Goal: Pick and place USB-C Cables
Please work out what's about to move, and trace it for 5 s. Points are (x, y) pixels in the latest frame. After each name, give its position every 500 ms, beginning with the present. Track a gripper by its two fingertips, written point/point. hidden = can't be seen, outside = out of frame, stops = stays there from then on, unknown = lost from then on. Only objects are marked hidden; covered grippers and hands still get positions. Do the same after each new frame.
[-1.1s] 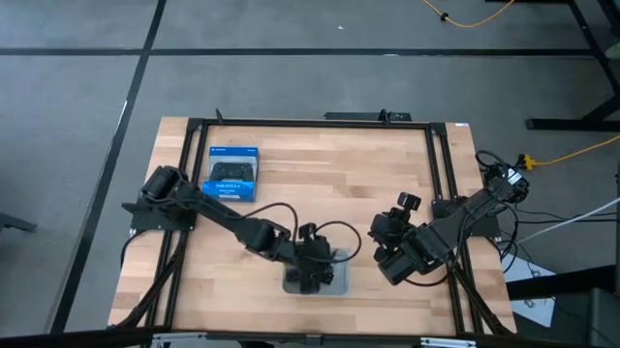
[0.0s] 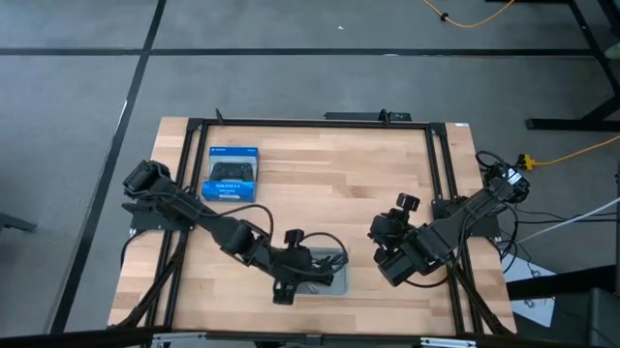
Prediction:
robot's left gripper: (313, 271)/(312, 278) (291, 263)/(289, 269) (268, 239)/(266, 245) (263, 227)/(261, 233) (255, 222)/(252, 227) (252, 220)/(250, 225) (256, 212)/(254, 217) (253, 206)/(252, 211) (245, 208)/(243, 213) stops
robot's right gripper: (379, 223)/(382, 216) (381, 230)/(383, 222) (383, 226)/(386, 219) (372, 253)/(369, 245) (378, 234)/(376, 227) (391, 228)/(388, 221) (401, 220)/(399, 213) (406, 219)/(403, 213) (406, 219)/(403, 213) (405, 214)/(403, 207) (399, 212)/(397, 205)

